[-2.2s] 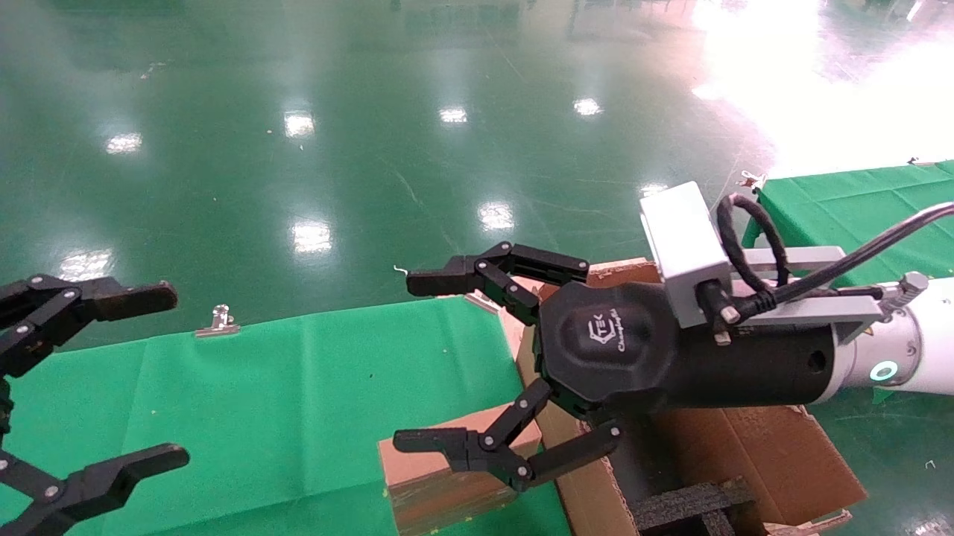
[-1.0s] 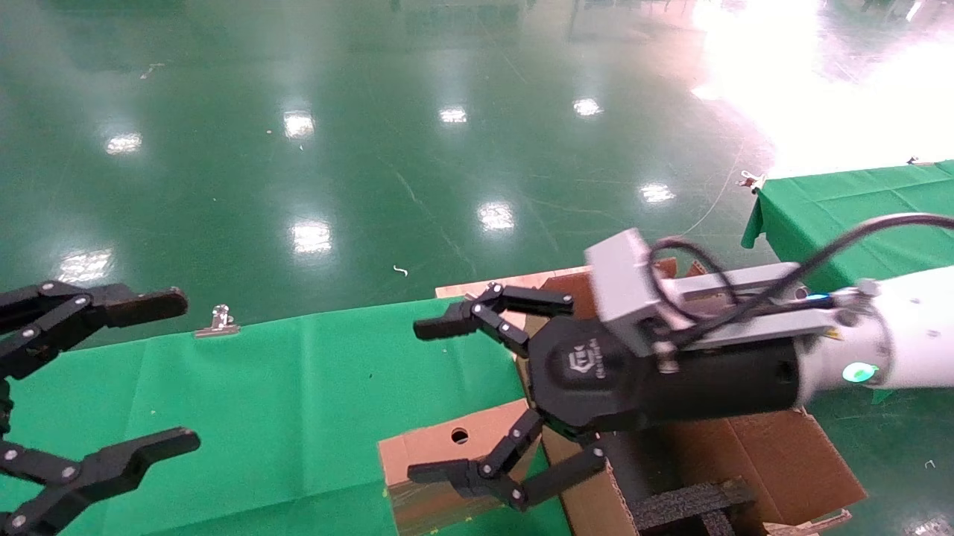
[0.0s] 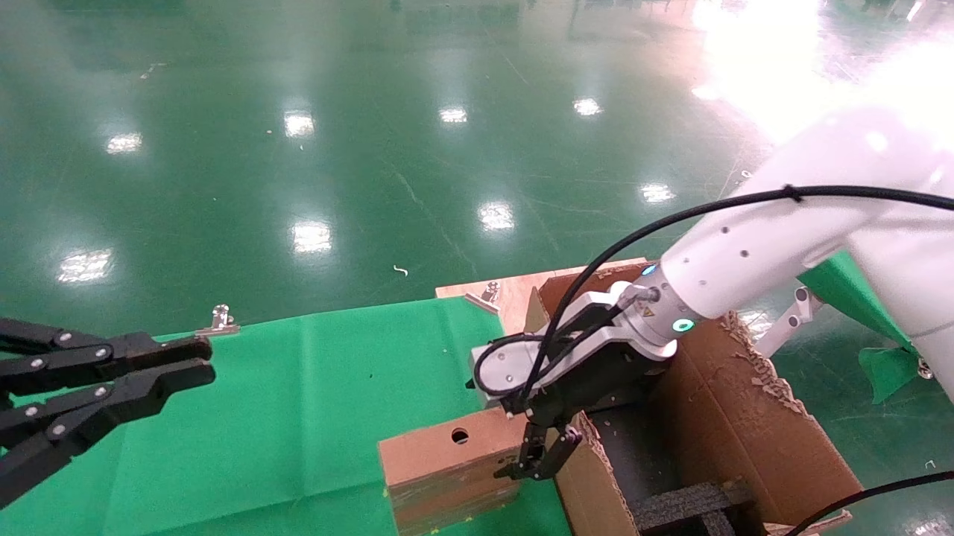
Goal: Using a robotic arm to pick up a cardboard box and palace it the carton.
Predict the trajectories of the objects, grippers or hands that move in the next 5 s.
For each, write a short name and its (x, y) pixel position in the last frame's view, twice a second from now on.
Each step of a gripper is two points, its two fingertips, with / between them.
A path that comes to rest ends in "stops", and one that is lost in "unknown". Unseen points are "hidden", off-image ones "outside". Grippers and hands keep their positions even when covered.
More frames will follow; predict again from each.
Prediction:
small brown cardboard box: (459, 469) (459, 469) (459, 469) (461, 439) (467, 366) (473, 292) (552, 303) (632, 314) (711, 325) (726, 338) (738, 354)
robot's left gripper: (136, 384)/(133, 355) (137, 373)/(136, 365) (136, 381)/(133, 356) (130, 411)/(121, 334) (112, 443)/(100, 315) (105, 453)/(93, 310) stops
robot's right gripper: (493, 466)/(471, 395) (510, 472)/(480, 408) (509, 471)/(480, 410) (503, 465)/(481, 420) (491, 436)/(481, 413) (509, 295)/(502, 273) (621, 227)/(618, 205) (747, 292)/(746, 270) (751, 314)/(751, 294) (746, 325)/(758, 312) (750, 341)/(766, 334)

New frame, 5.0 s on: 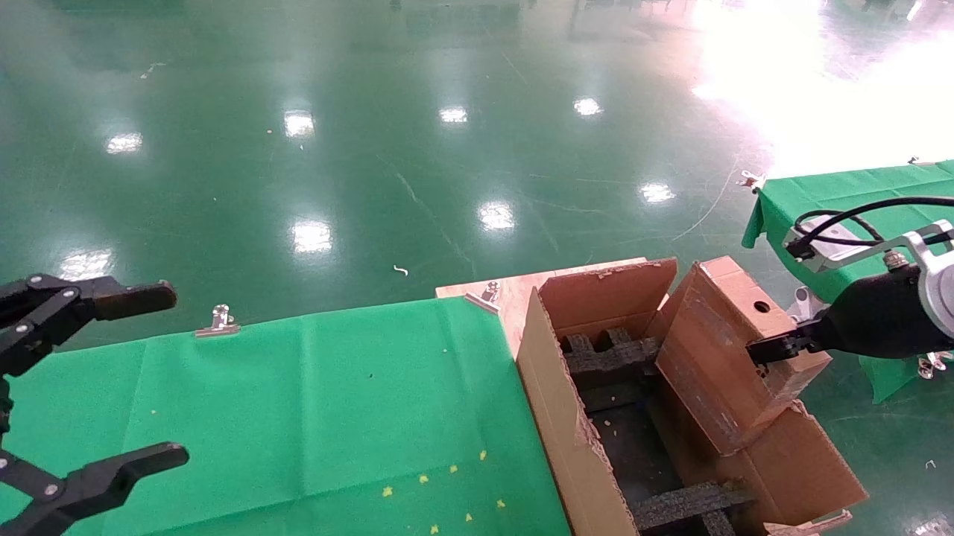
small brown cardboard box: (738, 354) (729, 359) (736, 361) (738, 373) (730, 385) (720, 396) (710, 407) (705, 417) (703, 424) (700, 425) (686, 426)
robot's right gripper: (750, 341)/(766, 334) (741, 345)/(757, 339) (750, 346)/(767, 342) (750, 357)/(766, 354) (743, 368)/(757, 365) (728, 383)/(741, 380) (719, 404)/(731, 400) (711, 424)/(723, 421) (705, 438)/(716, 435) (702, 438)/(718, 434) (691, 407)/(723, 399)

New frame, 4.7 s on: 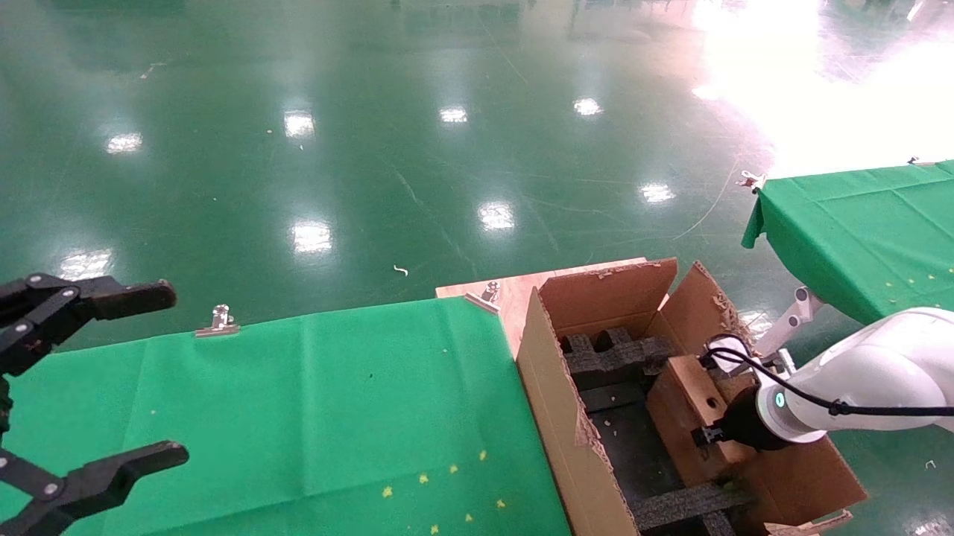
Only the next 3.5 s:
small brown cardboard box: (699, 421) (677, 429) stops
robot's right gripper: (700, 433)/(721, 427) (675, 365)/(713, 356) (614, 245)/(664, 238) (588, 243)/(638, 236) (519, 297)/(563, 278) (454, 346)/(489, 307) (410, 384)/(431, 311) (417, 409)/(423, 288)

